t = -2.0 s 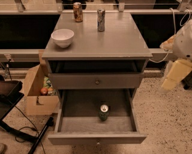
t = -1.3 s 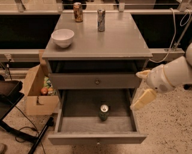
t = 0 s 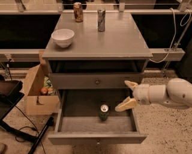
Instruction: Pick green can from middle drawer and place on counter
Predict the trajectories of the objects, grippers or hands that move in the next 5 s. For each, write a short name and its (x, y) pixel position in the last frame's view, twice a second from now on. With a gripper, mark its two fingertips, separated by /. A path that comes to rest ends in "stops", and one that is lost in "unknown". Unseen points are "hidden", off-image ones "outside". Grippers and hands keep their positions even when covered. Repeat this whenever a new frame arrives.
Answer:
green can: (104, 113) (104, 113) (104, 113) (104, 113) (104, 113) (102, 114) (99, 116) (105, 108) (117, 96) (129, 79) (134, 57)
robot gripper: (116, 109)/(125, 82) (111, 113)/(119, 87) (109, 115)/(116, 90) (106, 118)/(112, 94) (102, 121)/(107, 100) (97, 121)/(101, 106) (95, 119)/(97, 109) (100, 110)/(104, 102) (111, 97)/(115, 89) (122, 78)/(127, 72) (128, 55)/(133, 51)

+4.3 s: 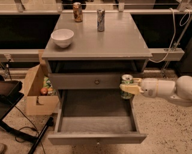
green can: (127, 87) (132, 65) (133, 47) (132, 33) (129, 31) (126, 36) (125, 37) stops
robot gripper: (120, 86)/(125, 79) (126, 63)/(131, 58) (127, 45)/(132, 41) (125, 29)/(130, 26) (123, 29)/(128, 26) (119, 35)/(125, 31) (119, 37)/(124, 33) (118, 37)/(125, 33) (116, 39)/(128, 31) (120, 34)/(139, 23) (135, 28)/(154, 11)

